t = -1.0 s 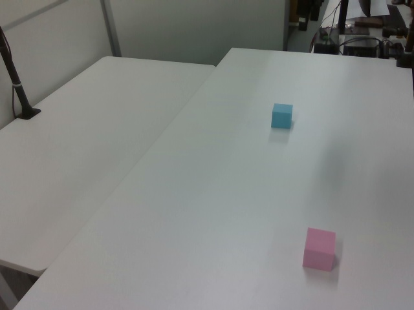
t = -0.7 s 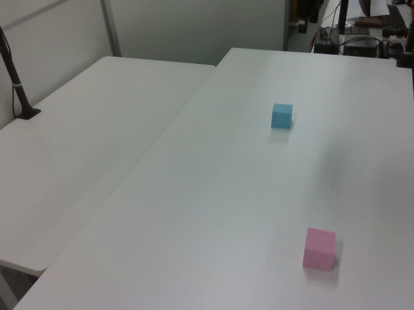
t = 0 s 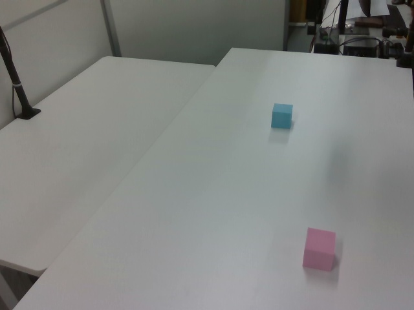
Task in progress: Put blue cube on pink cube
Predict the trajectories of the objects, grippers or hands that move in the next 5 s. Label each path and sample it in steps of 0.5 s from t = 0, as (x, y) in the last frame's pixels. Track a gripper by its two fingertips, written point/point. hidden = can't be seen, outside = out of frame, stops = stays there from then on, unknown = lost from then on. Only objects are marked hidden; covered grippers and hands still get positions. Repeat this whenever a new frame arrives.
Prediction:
gripper: (318, 24)/(311, 35) (318, 24)/(312, 34) (318, 23)/(314, 34) (322, 26)/(318, 36) (323, 30)/(320, 41) (323, 32)/(321, 42) (313, 34)/(309, 44) (296, 52)/(290, 63) (289, 77)/(284, 90) (293, 92)/(289, 106) (289, 104)/(285, 118)

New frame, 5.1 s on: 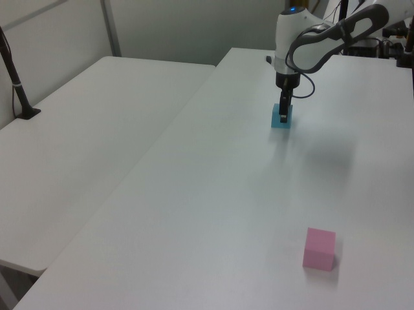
blue cube: (282, 116) (279, 114) (291, 88) (313, 78) (334, 121) (338, 181) (330, 212) (323, 225) (322, 230) stops
gripper: (288, 108)/(284, 122) (284, 108)/(281, 117) (295, 75)/(291, 83) (318, 68)/(314, 77) (342, 102)/(338, 113) (349, 178)/(347, 192) (336, 204)/(333, 219) (328, 218)/(325, 233) (327, 219)/(325, 236) (329, 207)/(325, 235) (311, 87)/(297, 105)

